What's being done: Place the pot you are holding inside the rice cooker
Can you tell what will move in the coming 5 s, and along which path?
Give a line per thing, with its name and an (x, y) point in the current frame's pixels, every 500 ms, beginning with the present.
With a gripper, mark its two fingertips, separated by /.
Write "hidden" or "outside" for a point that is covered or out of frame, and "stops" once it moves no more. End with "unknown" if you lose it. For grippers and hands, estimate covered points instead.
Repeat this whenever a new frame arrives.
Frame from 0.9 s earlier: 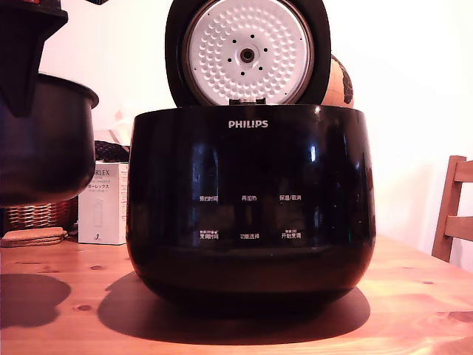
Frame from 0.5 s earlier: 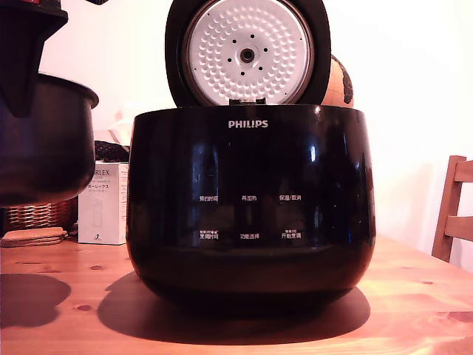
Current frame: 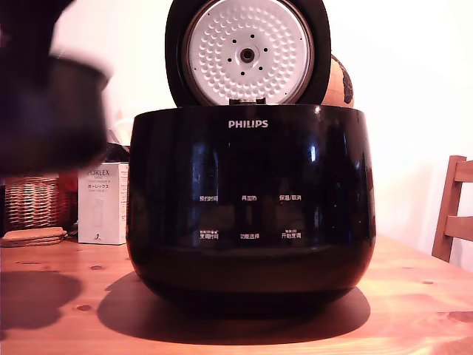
black inner pot: (24, 113) (86, 48) (145, 35) (195, 48) (239, 47) (242, 74) (243, 98) (245, 123) (246, 138) (248, 160) (248, 163)
black robot gripper: (38, 87)/(47, 87) (84, 6)/(92, 7) outside (181, 15)/(186, 17) (220, 15)/(225, 18) (230, 43)/(233, 45) (238, 71)/(239, 72) (243, 98)/(243, 97) (246, 109)/(245, 106) (258, 108)/(249, 99) (257, 109)/(244, 94)

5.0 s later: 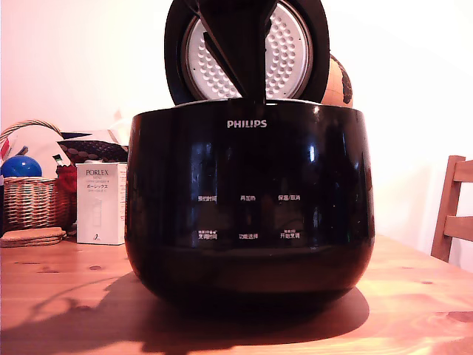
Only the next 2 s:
black robot gripper: (257, 109)/(244, 94) (266, 70)/(250, 60) (225, 29)/(214, 22) outside outside

